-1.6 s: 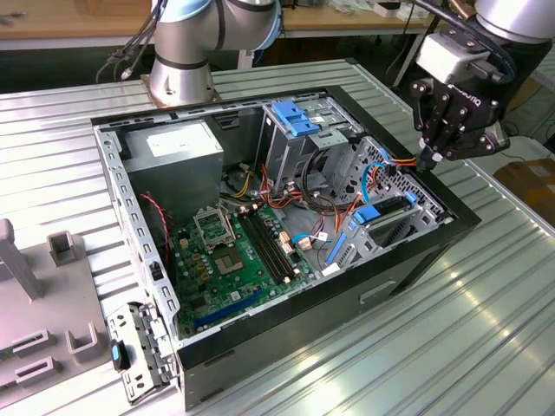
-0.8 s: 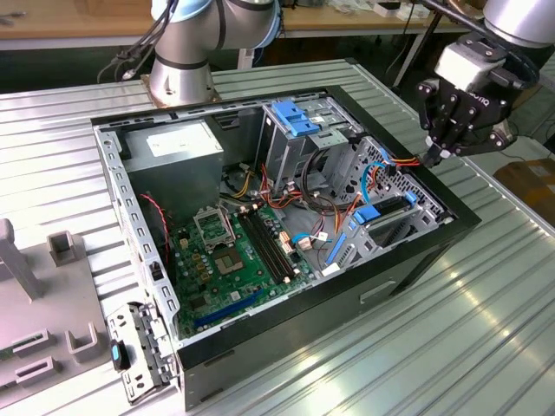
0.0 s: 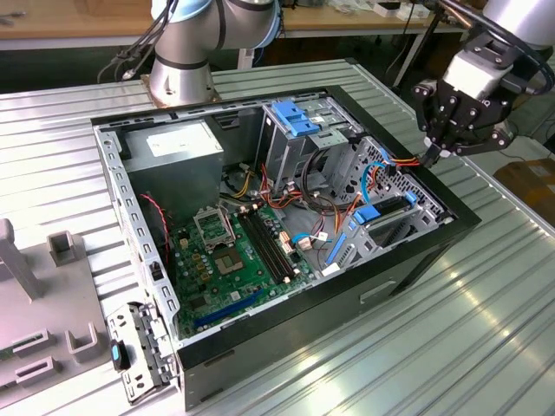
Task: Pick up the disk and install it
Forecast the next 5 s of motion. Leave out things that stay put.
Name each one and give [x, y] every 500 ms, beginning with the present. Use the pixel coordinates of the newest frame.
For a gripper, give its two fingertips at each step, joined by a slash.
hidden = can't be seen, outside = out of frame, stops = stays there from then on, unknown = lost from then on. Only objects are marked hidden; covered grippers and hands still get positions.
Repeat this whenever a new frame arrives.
gripper: [431, 158]/[431, 158] [430, 158]/[431, 158] [429, 157]/[430, 157] [428, 154]/[428, 154] [422, 148]/[423, 148] [421, 146]/[421, 147] [420, 146]/[420, 146] [420, 145]/[421, 145] [422, 143]/[422, 143] stops

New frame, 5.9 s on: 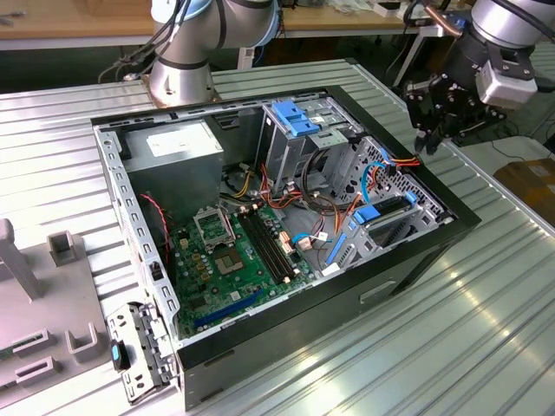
gripper: [420, 144]/[430, 146] [418, 146]/[427, 147] [419, 146]/[428, 147] [422, 150]/[431, 150] [422, 151]/[432, 151] [421, 149]/[430, 150] [417, 149]/[426, 149] [416, 150]/[425, 150] [415, 153]/[425, 153] [413, 156]/[426, 155] [418, 155]/[422, 155]

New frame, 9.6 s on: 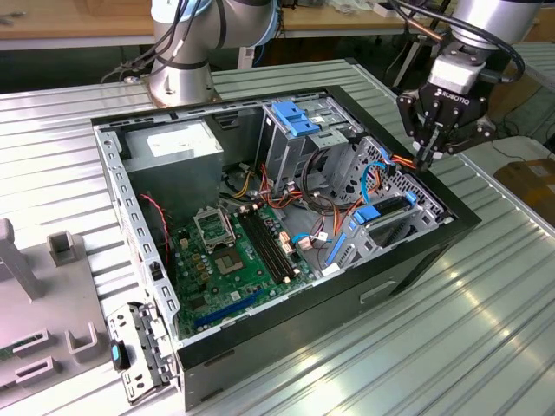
SATA power cable with black connector: [405, 163] [404, 163] [404, 163] [403, 163] [401, 162] [400, 162] [398, 163] [397, 164] [395, 167] [394, 172] [394, 174]
gripper: [421, 162]/[425, 164] [421, 163]/[425, 165] [420, 163]/[424, 166] [420, 164]/[423, 167] [416, 163]/[419, 165] [414, 163]/[417, 166] [408, 159]/[411, 162] [412, 165]/[415, 168] [410, 168]/[413, 171] [407, 176]/[410, 179] [406, 178]/[408, 181]

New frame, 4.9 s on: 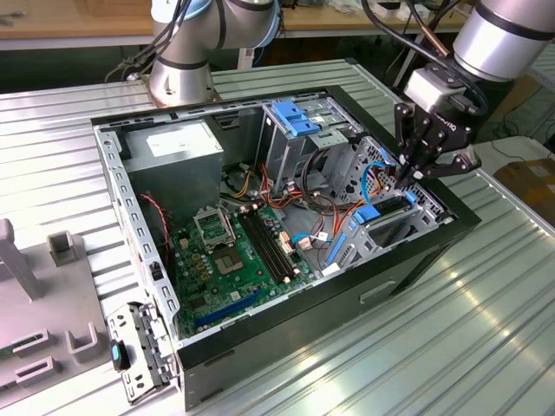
SATA power cable with black connector: [394, 173] [394, 178] [391, 180] [389, 182] stops
gripper: [406, 177]/[409, 181] [407, 181]/[410, 184] [404, 184]/[407, 187] [405, 186]/[408, 189] [402, 188]/[406, 191] [402, 189]/[405, 192] [401, 190]/[404, 193] [400, 191]/[403, 194] [398, 192]/[401, 196] [400, 183]/[407, 190] [403, 186]/[404, 187]

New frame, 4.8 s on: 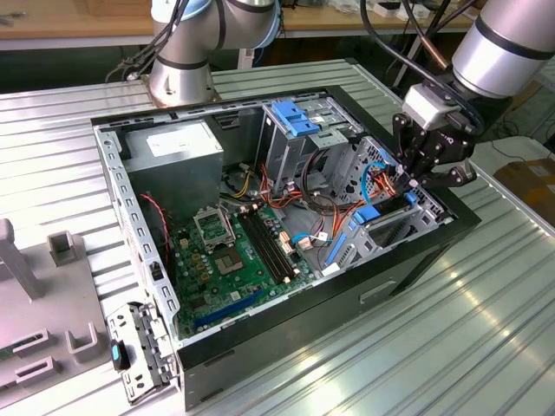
gripper: [403, 186]/[404, 187] [403, 186]/[404, 187] [403, 186]/[404, 187] [404, 185]/[404, 186] [407, 177]/[408, 177] [405, 171]/[405, 172] [401, 166]/[401, 166] [400, 164]/[400, 165] [400, 163]/[400, 163] [395, 158]/[401, 165] [390, 156]/[400, 167]

